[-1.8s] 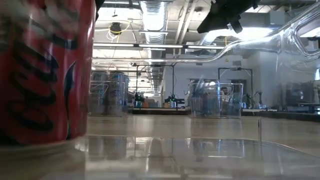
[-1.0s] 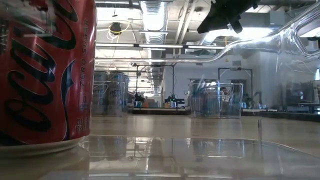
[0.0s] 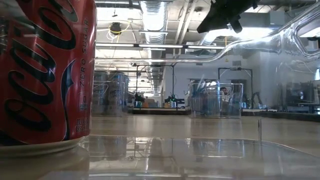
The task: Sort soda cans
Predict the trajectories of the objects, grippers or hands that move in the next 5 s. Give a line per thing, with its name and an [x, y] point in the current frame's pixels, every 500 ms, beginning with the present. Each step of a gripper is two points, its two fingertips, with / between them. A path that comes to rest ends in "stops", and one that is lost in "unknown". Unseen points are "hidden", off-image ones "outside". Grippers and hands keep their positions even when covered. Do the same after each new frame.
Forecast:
robot's left gripper: [65, 35]/[80, 36] [68, 48]/[81, 51] [64, 71]/[76, 74] [67, 78]/[79, 79] [69, 78]/[83, 79] [64, 86]/[78, 89] [64, 86]/[76, 89] [54, 65]/[64, 65] [53, 55]/[60, 48] [68, 51]/[70, 39] [98, 30]/[92, 11]

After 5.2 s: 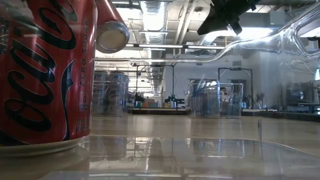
red Coca-Cola Zero can: [103, 21] [129, 15] [128, 13] [132, 9] [139, 4] [145, 13] [151, 25] [151, 37] [143, 47] [135, 42] [143, 67]
robot's left gripper: [106, 19]/outside [127, 13]/outside [128, 11]/outside [129, 2]/outside outside outside outside [165, 9]/outside [156, 23]/outside [156, 18]/outside [160, 18]/outside
robot's right gripper: [197, 32]/[198, 33] [199, 32]/[200, 33] [185, 11]/[186, 12] [185, 13]/[186, 14] [199, 2]/[200, 3] outside outside [213, 4]/[214, 6] stops

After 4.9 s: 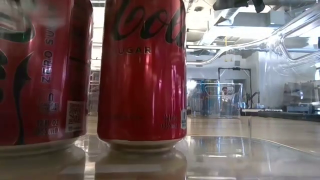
robot's left gripper: [160, 18]/outside outside outside outside [97, 3]/outside [97, 4]/outside [94, 1]/outside stops
robot's right gripper: [213, 7]/[214, 8] [214, 7]/[214, 9] [299, 16]/[300, 18] outside outside outside outside outside outside outside outside

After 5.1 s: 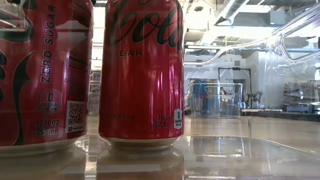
red Coca-Cola Zero can: [31, 66] [31, 66] [31, 66] [38, 67] [50, 68] stops
red Coca-Cola Zero can: [142, 68] [142, 68] [137, 68] [142, 69] [148, 70] [146, 70] [143, 70] stops
red Coca-Cola Zero can: hidden [231, 3] [222, 30] [254, 39] [245, 46] [243, 47] [248, 62] [251, 71] stops
robot's left gripper: [96, 1]/outside [88, 0]/outside [86, 2]/outside [86, 3]/outside [86, 3]/outside [86, 3]/outside [86, 3]/outside [86, 3]/outside [78, 1]/outside [73, 12]/outside outside
robot's right gripper: outside outside outside/[252, 11] outside/[273, 21] outside/[258, 37] outside/[254, 34] [246, 20]/[253, 45] [251, 12]/[256, 44] outside/[242, 7] outside/[235, 3] outside

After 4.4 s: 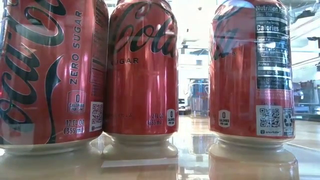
robot's left gripper: [73, 12]/outside [3, 1]/outside outside outside outside outside outside outside outside outside outside
robot's right gripper: outside/[235, 6] outside outside outside/[201, 1] [213, 31]/[214, 30] [214, 24]/[215, 22] stops

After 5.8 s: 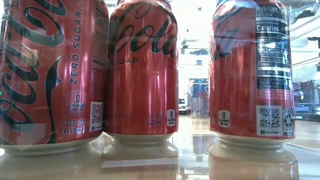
red Coca-Cola Zero can: [51, 69] [51, 69] [51, 69] [51, 69] [53, 66] [55, 63] [54, 62] [51, 67] [50, 71] [52, 71] [54, 71]
red Coca-Cola Zero can: hidden hidden hidden hidden hidden hidden [27, 13] [32, 17] [37, 22] [29, 46] [22, 65]
robot's right gripper: [216, 23]/[218, 22] [219, 14]/[221, 13] outside outside outside outside outside outside outside outside outside

